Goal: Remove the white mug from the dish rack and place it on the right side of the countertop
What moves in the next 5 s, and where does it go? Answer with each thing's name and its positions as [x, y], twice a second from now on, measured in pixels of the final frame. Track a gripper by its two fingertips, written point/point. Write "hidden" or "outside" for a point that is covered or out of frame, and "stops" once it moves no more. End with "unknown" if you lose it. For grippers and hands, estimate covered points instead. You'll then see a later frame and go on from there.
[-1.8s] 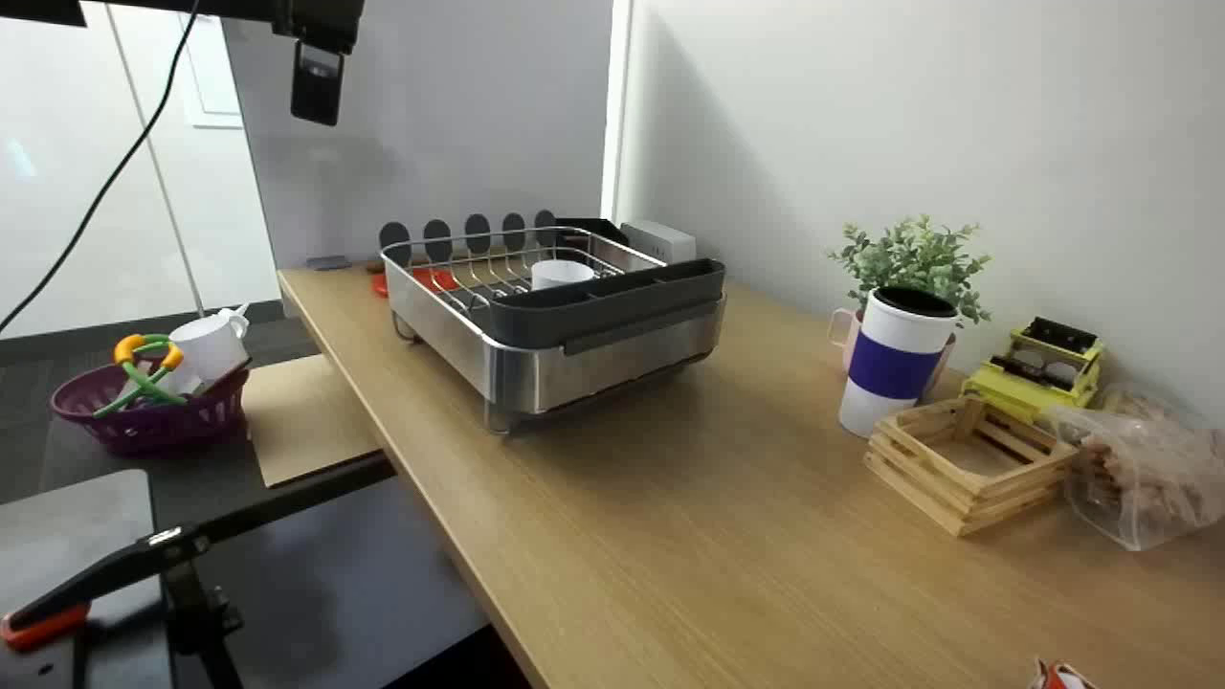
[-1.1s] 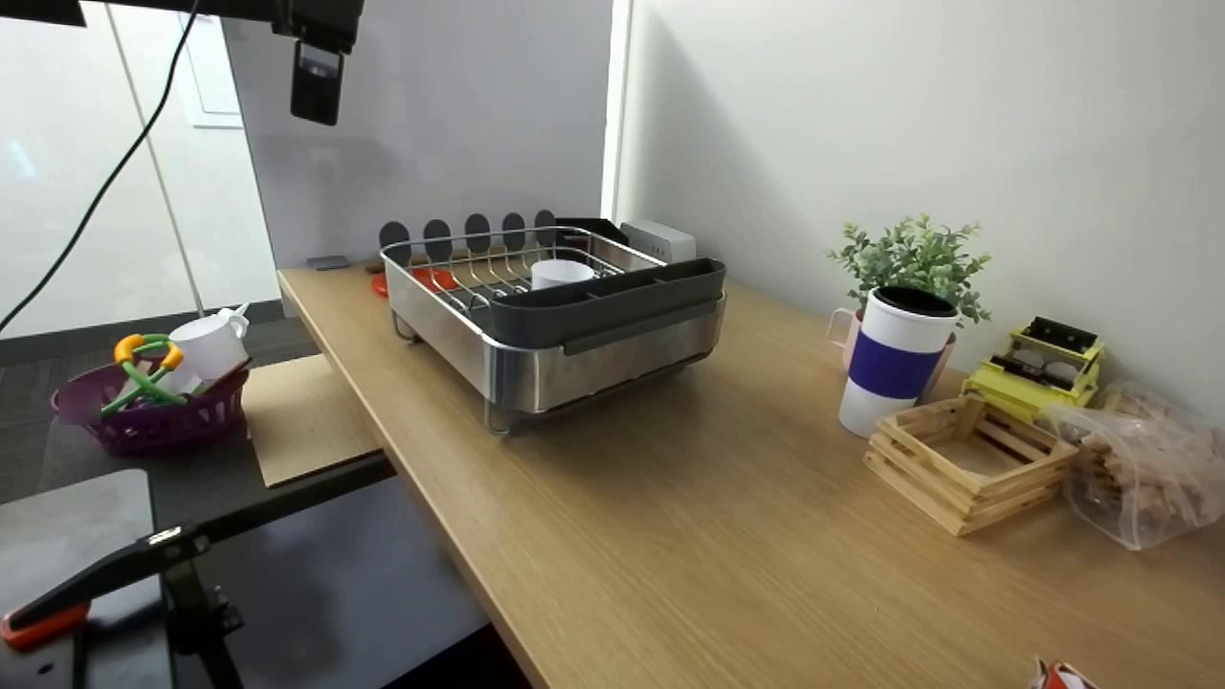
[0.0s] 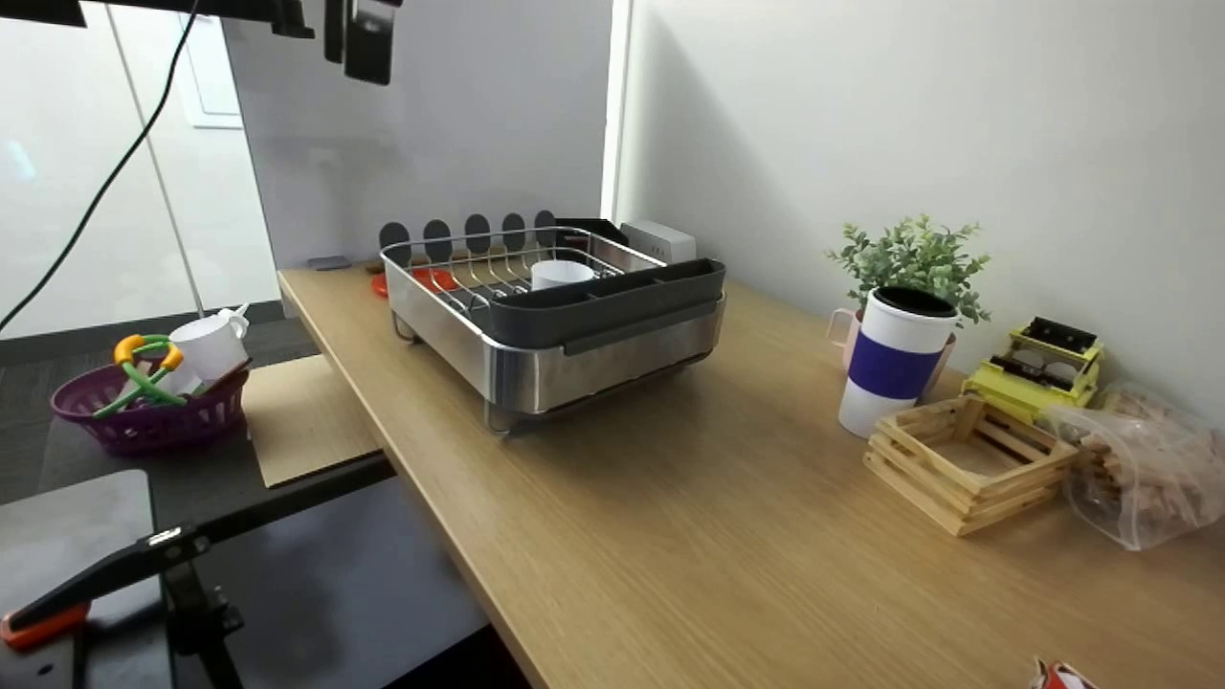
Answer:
gripper: [377, 77]/[350, 62] outside outside outside outside [648, 12]/outside [655, 32]/[556, 14] [654, 37]/[557, 18] [633, 104]/[546, 78] [608, 160]/[531, 131] [599, 189]/[527, 157]

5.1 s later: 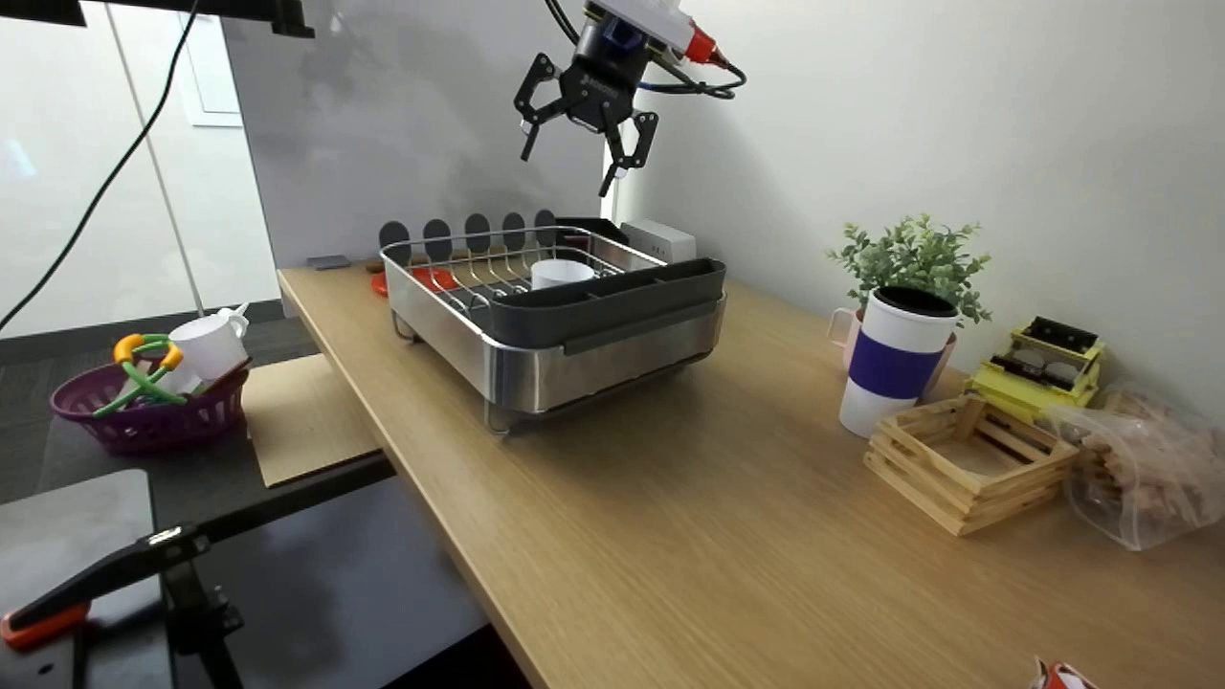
white mug: [561, 299] [561, 299] [561, 299] [561, 299] [561, 299] [561, 299] [563, 297] [561, 298] [553, 291] [546, 275] [542, 246]
gripper: [600, 196]/[530, 164] [619, 225]/[548, 200] [616, 228]/[546, 203] [593, 248]/[523, 222] [576, 277]/[506, 256] [577, 284]/[507, 267] [567, 294]/[507, 281] [553, 294]/[529, 289] [536, 289]/[535, 289] [521, 278]/[520, 277] [516, 247]/[514, 247]

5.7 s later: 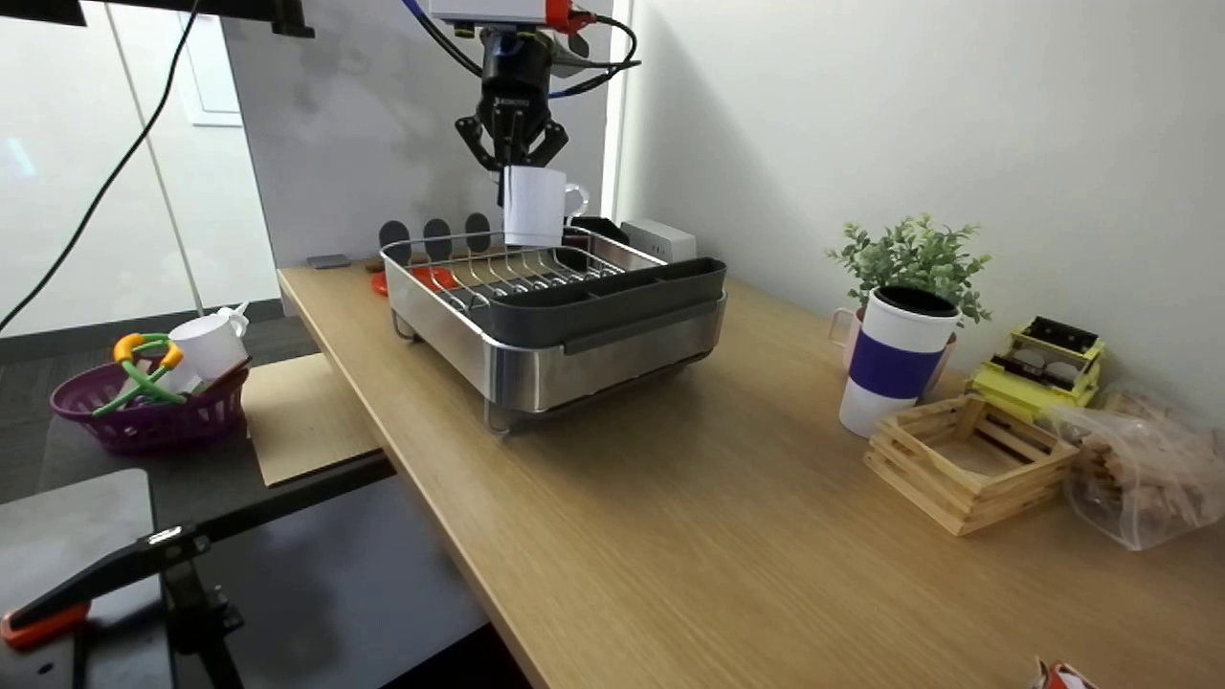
white mug: [536, 207] [529, 200] [522, 194] [519, 193] [519, 195] [528, 151] [536, 108] [553, 70] [603, 59] [641, 51] [638, 57]
gripper: [510, 208]/[509, 208] [499, 194]/[497, 194] [493, 192]/[492, 192] [491, 196]/[490, 196] [492, 196]/[490, 196] [493, 193]/[491, 192] [496, 144]/[494, 144] [530, 65]/[529, 65] [591, 34]/[589, 34] [614, 48]/[613, 48] [605, 52]/[603, 51]

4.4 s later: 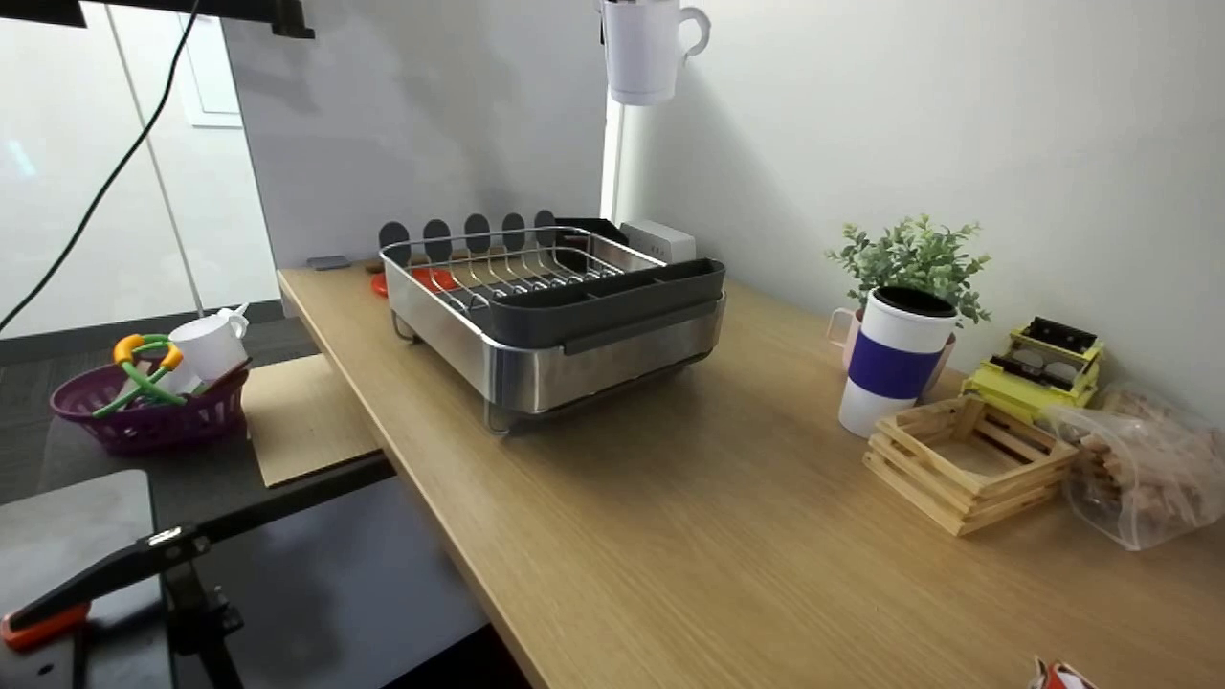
white mug: [643, 50] [633, 57] [663, 57] [737, 73] [800, 168] [813, 208] [826, 258] [840, 309] [844, 347] [847, 382] [852, 414]
gripper: [617, 43]/[616, 43] [605, 52]/[603, 51] [635, 49]/[634, 49] [711, 61]/[709, 60] [773, 154]/[771, 153] [787, 197]/[786, 196] [786, 204]/[784, 203] [815, 278]/[814, 276] [826, 351]/[825, 350] [836, 394]/[835, 393] [831, 392]/[830, 390]

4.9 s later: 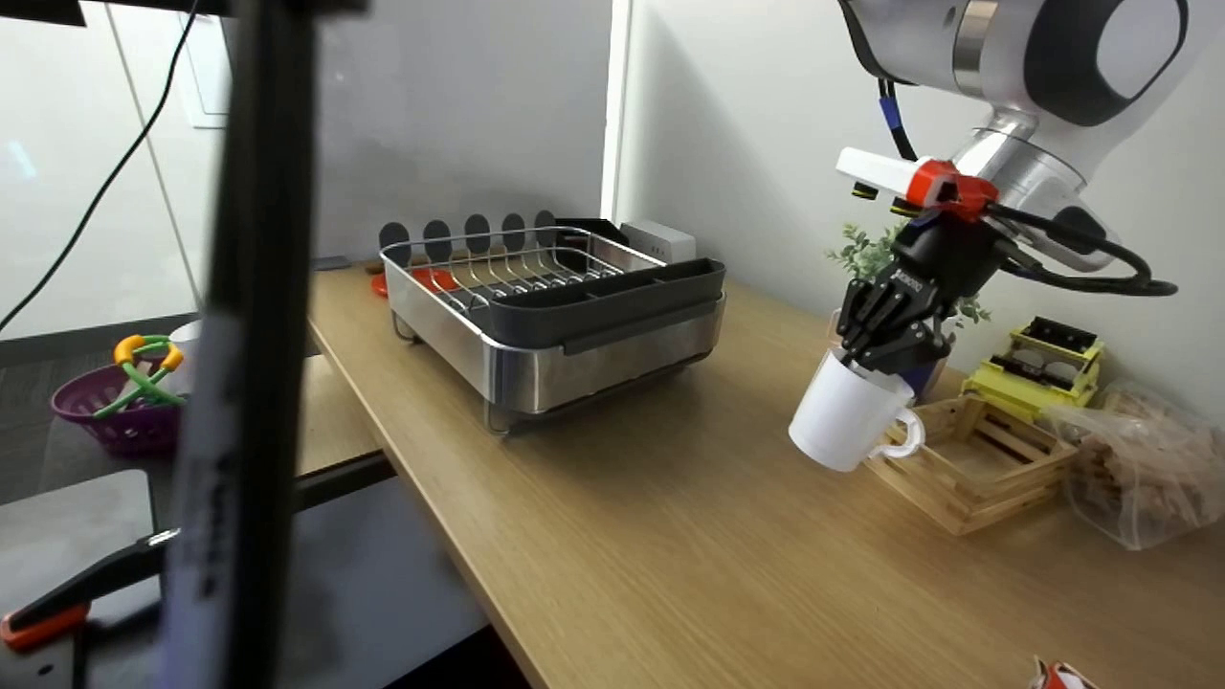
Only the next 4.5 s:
white mug: [850, 411] [870, 432] [897, 479] [919, 499] [936, 492] [958, 489] [958, 510] [957, 529] stops
gripper: [831, 393]/[830, 392] [844, 403]/[843, 402] [846, 455]/[844, 453] [870, 474]/[868, 473] [884, 462]/[881, 461] [908, 465]/[906, 464] [943, 478]/[898, 459] [978, 475]/[883, 437] [1023, 404]/[896, 362] [993, 337]/[866, 289]

